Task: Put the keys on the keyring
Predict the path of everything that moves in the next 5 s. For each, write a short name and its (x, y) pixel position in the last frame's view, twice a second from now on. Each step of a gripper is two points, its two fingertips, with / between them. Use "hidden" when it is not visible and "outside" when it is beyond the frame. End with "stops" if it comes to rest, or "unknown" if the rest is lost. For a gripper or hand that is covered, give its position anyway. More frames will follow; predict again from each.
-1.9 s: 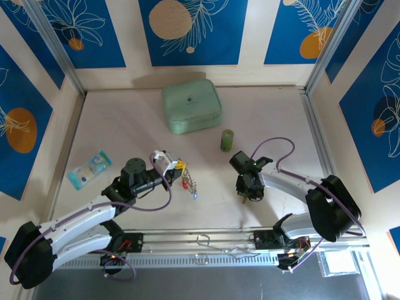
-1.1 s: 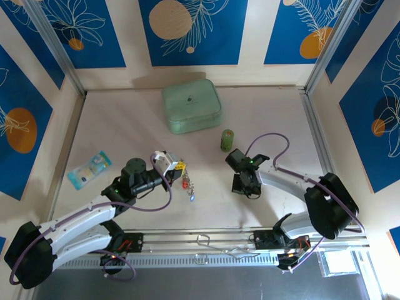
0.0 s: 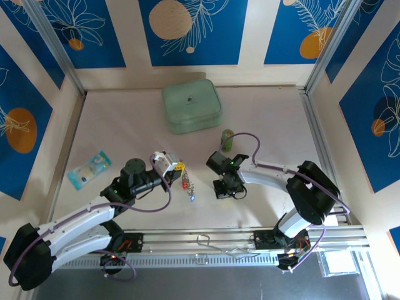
key with green tag: hidden hidden (218, 191) hidden (217, 194) (219, 199) (218, 200) (216, 199) stops
robot's right gripper: (225, 195)/(225, 195) (221, 196)/(227, 195) (222, 197)/(229, 197) (220, 198)/(226, 199) (221, 198)/(226, 199) (224, 198)/(225, 198) (229, 196)/(230, 196) (225, 195)/(225, 195) (221, 192)/(230, 190) (216, 194)/(225, 193) (219, 197)/(223, 196)

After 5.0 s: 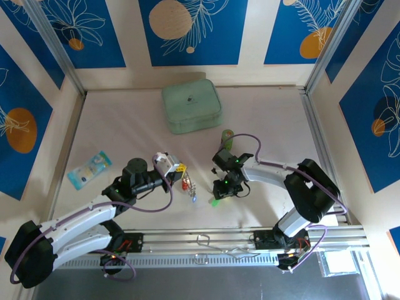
key with green tag: (214, 199) (212, 197) (213, 196) (212, 195) (212, 195) (212, 195) (212, 191) (212, 184) (204, 180) (198, 177) (195, 177)
robot's right gripper: (218, 197)/(223, 196) (220, 197)/(221, 196) (221, 194)/(221, 194) (220, 196)/(222, 195) (221, 195)/(222, 195) (222, 195)/(222, 194) (218, 185)/(219, 185) (214, 179)/(214, 178) (205, 172)/(205, 172) (199, 172)/(199, 172) (196, 174)/(196, 174)

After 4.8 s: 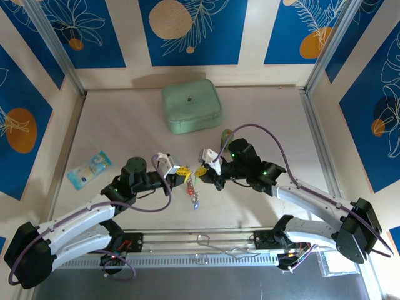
key with green tag: (196, 178) (194, 177) (192, 177) (192, 176) (193, 175) (194, 178) (195, 181) (196, 184) (197, 187) stops
robot's left gripper: (190, 172)/(190, 173) (190, 173)/(190, 173) (190, 173)/(190, 173) (190, 171)/(190, 172) (189, 169)/(189, 169) (189, 169)/(189, 169) (192, 174)/(192, 175) (193, 180)/(193, 180) stops
robot's right gripper: (197, 174)/(197, 173) (195, 172)/(195, 172) (194, 171)/(194, 170) (195, 168)/(195, 168) (194, 169)/(195, 168) (199, 169)/(204, 161) (206, 174)/(209, 165) (209, 183)/(210, 176) (202, 187)/(202, 181) (200, 186)/(200, 182) (200, 184)/(200, 184)

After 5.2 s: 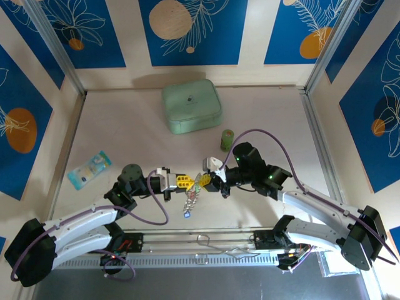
robot's right gripper: (199, 184)/(199, 183) (199, 186)/(199, 180) (196, 182)/(196, 181) (202, 180)/(202, 179) (200, 184)/(200, 183) (202, 185)/(201, 176) (202, 186)/(202, 176) (199, 183)/(199, 180) (202, 181)/(202, 181) (202, 185)/(202, 184) (199, 185)/(199, 185)

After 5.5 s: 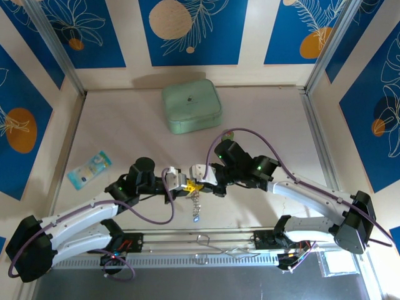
metal keyring with red and blue keys: (196, 198) (197, 196) (197, 195) (197, 194) (197, 193) (197, 193) stops
robot's left gripper: (195, 187)/(195, 188) (195, 184)/(195, 185) (195, 182)/(195, 183) (195, 183)/(195, 183) (195, 183)/(195, 183) (195, 183)/(195, 183) (196, 182)/(196, 182) (196, 182)/(196, 182) (198, 182)/(198, 183) (198, 182)/(198, 183) (196, 178)/(197, 185)
robot's right gripper: (197, 187)/(197, 186) (206, 189)/(207, 179) (206, 190)/(209, 180) (201, 185)/(203, 178) (200, 184)/(201, 181) (202, 182)/(202, 181) (202, 184)/(203, 179) (203, 187)/(204, 176) (201, 186)/(202, 175) (200, 182)/(200, 181) (202, 179)/(202, 179)

